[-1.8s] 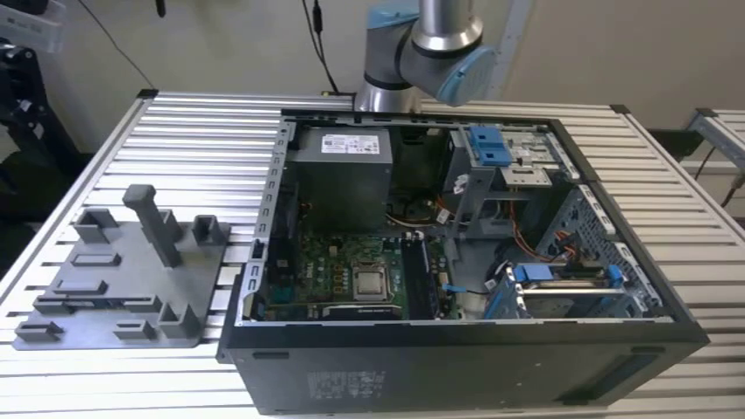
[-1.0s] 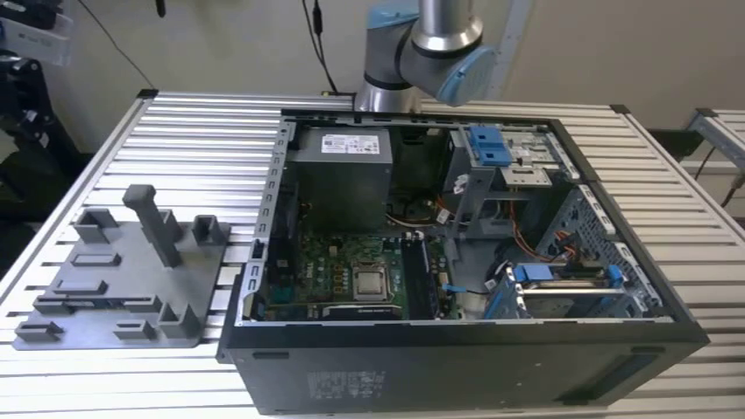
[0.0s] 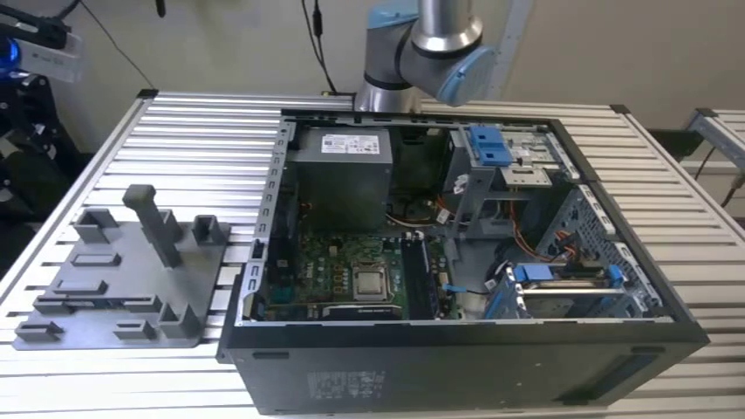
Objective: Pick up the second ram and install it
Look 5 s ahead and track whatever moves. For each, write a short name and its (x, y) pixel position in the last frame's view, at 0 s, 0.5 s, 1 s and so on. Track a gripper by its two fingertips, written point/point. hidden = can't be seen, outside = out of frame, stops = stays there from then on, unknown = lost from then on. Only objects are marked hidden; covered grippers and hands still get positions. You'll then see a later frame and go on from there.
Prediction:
gripper: (54, 184)/(28, 212) (54, 188)/(29, 216) (55, 193)/(30, 220) (57, 198)/(32, 226) (58, 205)/(34, 233) (60, 212)/(36, 240) (61, 218)/(39, 246) (65, 223)/(43, 252) (68, 227)/(46, 255) (71, 231)/(50, 259) (74, 235)/(54, 263)

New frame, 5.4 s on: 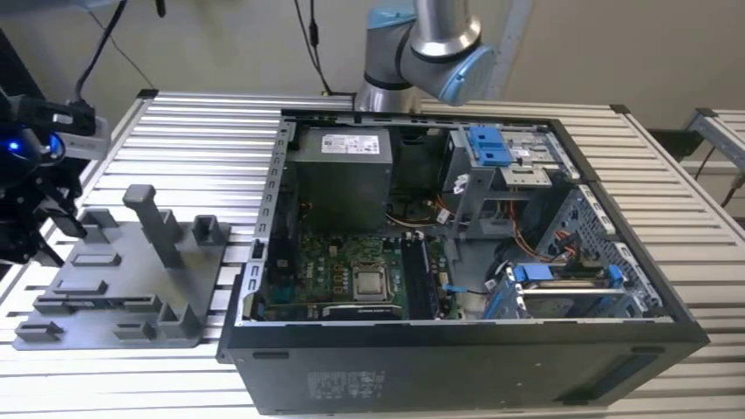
gripper: (77, 239)/(57, 267) (80, 243)/(61, 271) (84, 248)/(65, 276) (87, 252)/(69, 280) (88, 257)/(70, 285) (87, 261)/(70, 288) (87, 265)/(69, 293) (89, 268)/(71, 296) (93, 270)/(76, 297) (95, 273)/(78, 300) (96, 278)/(80, 305)

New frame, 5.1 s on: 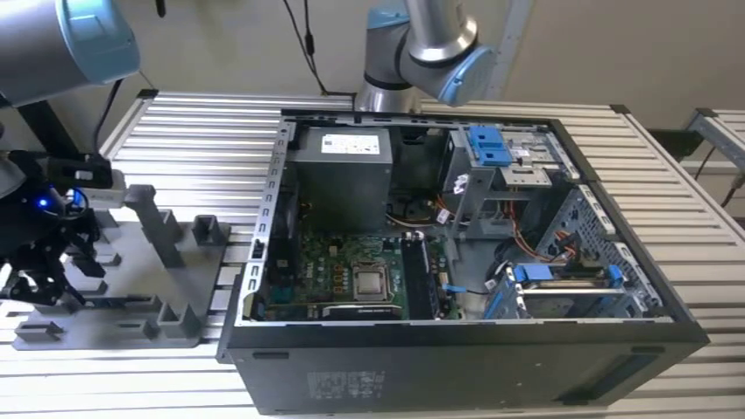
gripper: (96, 279)/(80, 306) (96, 284)/(81, 311) (97, 290)/(82, 318) (99, 293)/(85, 320) (102, 291)/(88, 319) (104, 290)/(89, 317) (104, 290)/(89, 317) (103, 291)/(91, 315) (102, 293)/(92, 314) (102, 295)/(93, 312) (100, 298)/(95, 308)

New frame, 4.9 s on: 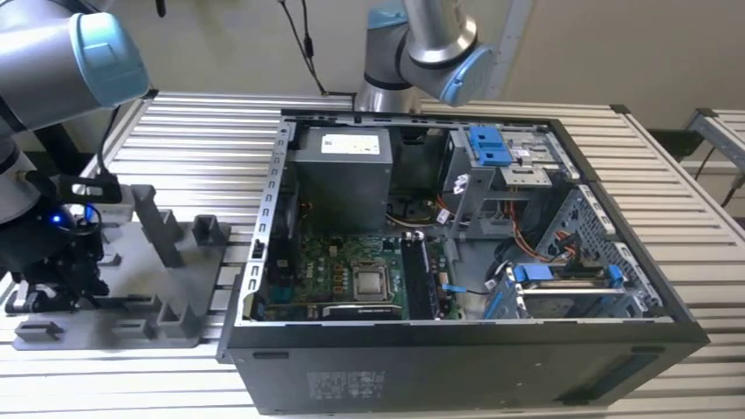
RAM stick: (95, 303) (95, 302) (95, 301) (95, 301) (95, 301) (93, 299) (91, 297) (88, 295) (86, 293) (84, 291) (82, 288)
gripper: (101, 296)/(94, 310) (98, 301)/(97, 304) (98, 301)/(97, 304) (98, 301)/(97, 304) (98, 301)/(97, 303) (97, 299)/(95, 302) (94, 296)/(93, 299) (92, 294)/(90, 296) (90, 292)/(89, 295) stops

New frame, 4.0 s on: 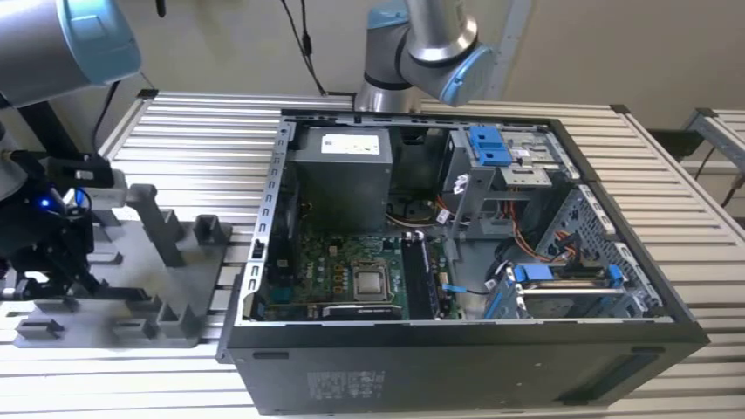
RAM stick: (86, 293) (84, 291) (82, 288) (80, 286) (78, 283) (76, 281) (74, 279) (70, 274) (66, 270) (62, 266) (59, 261)
gripper: (90, 292)/(89, 295) (89, 290)/(87, 293) (87, 289)/(86, 291) (85, 287)/(84, 289) (82, 283)/(81, 286) (80, 281)/(79, 284) (78, 278)/(76, 281) (74, 274)/(72, 277) (70, 270)/(69, 273) (66, 266)/(65, 268) (63, 262)/(61, 264)

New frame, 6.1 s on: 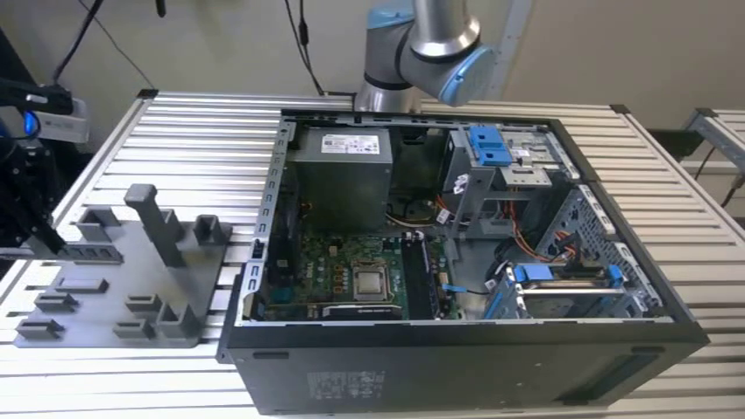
RAM stick: (51, 253) (48, 248) (44, 243) (40, 239) (37, 236) (34, 232) (30, 228) (26, 223) (22, 218) (17, 212) (14, 208)
gripper: (54, 252)/(52, 255) (50, 247)/(48, 250) (46, 243)/(44, 246) (42, 239)/(40, 241) (39, 235)/(36, 238) (35, 231)/(33, 234) (32, 227)/(30, 230) (28, 223)/(25, 226) (23, 217)/(20, 220) (17, 211)/(15, 214) (12, 206)/(10, 209)

